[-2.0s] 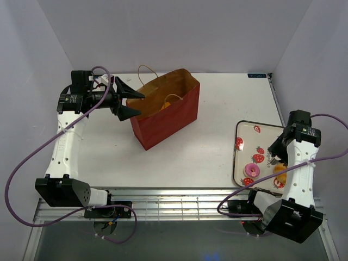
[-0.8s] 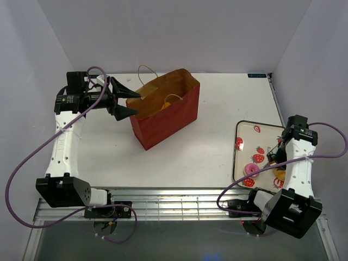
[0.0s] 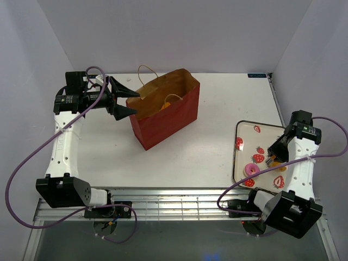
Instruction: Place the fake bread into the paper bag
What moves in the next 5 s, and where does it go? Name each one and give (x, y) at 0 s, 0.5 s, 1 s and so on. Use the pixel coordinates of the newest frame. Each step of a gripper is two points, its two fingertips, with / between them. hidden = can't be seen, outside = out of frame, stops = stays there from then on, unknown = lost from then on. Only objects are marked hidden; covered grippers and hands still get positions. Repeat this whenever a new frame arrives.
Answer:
golden croissant bread: (278, 165) (271, 150) (261, 115) (232, 77) (208, 52) (180, 61) (173, 75) (173, 80) (174, 80) (172, 86) (168, 101)
metal tongs: (273, 158) (271, 149) (267, 122) (247, 90) (228, 74) (204, 78) (195, 86) (194, 89) stops
robot's left gripper: (137, 110)/(139, 95) (137, 110)/(139, 94) (137, 113)/(139, 96) (136, 120)/(137, 103) (134, 131)/(135, 115) (132, 138)/(132, 122) (132, 138)/(133, 121) stops
robot's right gripper: (271, 157)/(275, 160) (269, 146)/(272, 149) (266, 122)/(268, 125) (243, 88)/(245, 89) (226, 72)/(228, 73) (199, 80)/(201, 80) (191, 87)/(194, 87) (190, 90)/(195, 90) stops

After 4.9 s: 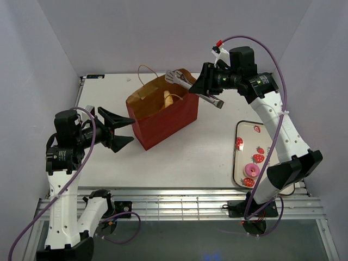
metal tongs: (194, 88) (200, 90) (220, 92) (245, 119) (244, 146) (249, 154) (254, 159) (256, 161) (254, 166) (255, 163) (252, 161)
robot's left gripper: (133, 137)/(134, 120) (133, 135)/(135, 119) (134, 131)/(136, 115) (132, 115)/(135, 100) (133, 114)/(137, 100) (133, 115)/(137, 102) (134, 125)/(137, 111) stops
robot's right gripper: (189, 91)/(196, 91) (191, 93)/(198, 94) (212, 91)/(220, 91) (240, 118)/(250, 120) (238, 145)/(246, 150) (244, 153)/(253, 158) (249, 160)/(258, 165) (252, 160)/(261, 165) (248, 166)/(257, 171) (249, 163)/(258, 167) (246, 161)/(255, 165)

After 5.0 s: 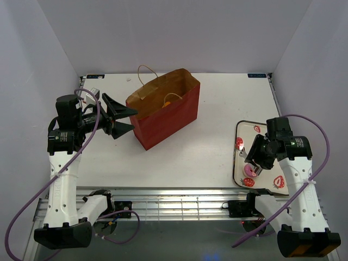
pink frosted donut: (251, 171) (251, 171) (250, 170) (248, 168) (247, 167) (247, 167) (247, 167) (247, 167) (247, 167) stops
metal tongs: (252, 161) (255, 164) (255, 169) (250, 157) (253, 151) (253, 161) (253, 163) (252, 167) (252, 167) (250, 169) (249, 170)
robot's right gripper: (246, 161)/(255, 165) (249, 163)/(258, 167) (251, 168)/(261, 173) (242, 161)/(250, 165) (250, 151)/(259, 155) (248, 162)/(257, 166) (247, 163)/(258, 169) (246, 166)/(257, 172) (247, 167)/(258, 173) (245, 169)/(256, 174) (244, 171)/(254, 176)

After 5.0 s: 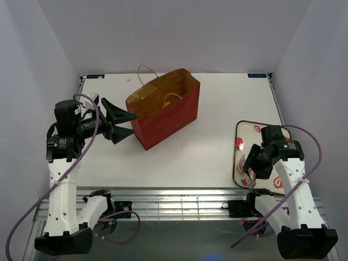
pink frosted donut: (245, 166) (247, 160) (247, 147) (233, 111) (203, 79) (182, 75) (176, 81) (177, 82) (177, 83) hidden hidden
metal tongs: (249, 171) (250, 164) (252, 152) (242, 118) (219, 89) (200, 85) (194, 88) (194, 88) (194, 89) (194, 90) (205, 87)
robot's right gripper: (244, 171)/(254, 176) (247, 164)/(255, 168) (248, 153)/(256, 156) (241, 121)/(247, 125) (215, 83)/(221, 84) (195, 87)/(201, 87) (189, 90)/(197, 91) (189, 91)/(198, 91) (189, 92)/(199, 92) (189, 92)/(199, 92) (192, 90)/(201, 90)

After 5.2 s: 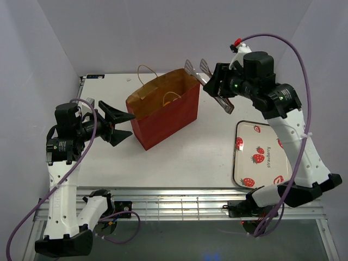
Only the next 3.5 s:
metal tongs: (212, 85) (230, 112) (226, 127) (220, 135) (216, 146) (212, 150) (209, 152) (209, 152)
robot's left gripper: (132, 131)/(134, 116) (132, 131)/(135, 116) (132, 131)/(135, 116) (132, 132)/(135, 116) (132, 131)/(135, 116) (132, 131)/(135, 115) (132, 131)/(135, 116) (134, 142)/(137, 128)
robot's right gripper: (204, 87)/(215, 86) (224, 113)/(236, 114) (218, 126)/(229, 127) (214, 135)/(225, 135) (211, 149)/(221, 149) (207, 152)/(219, 152) (205, 152)/(221, 152) (205, 150)/(221, 150)

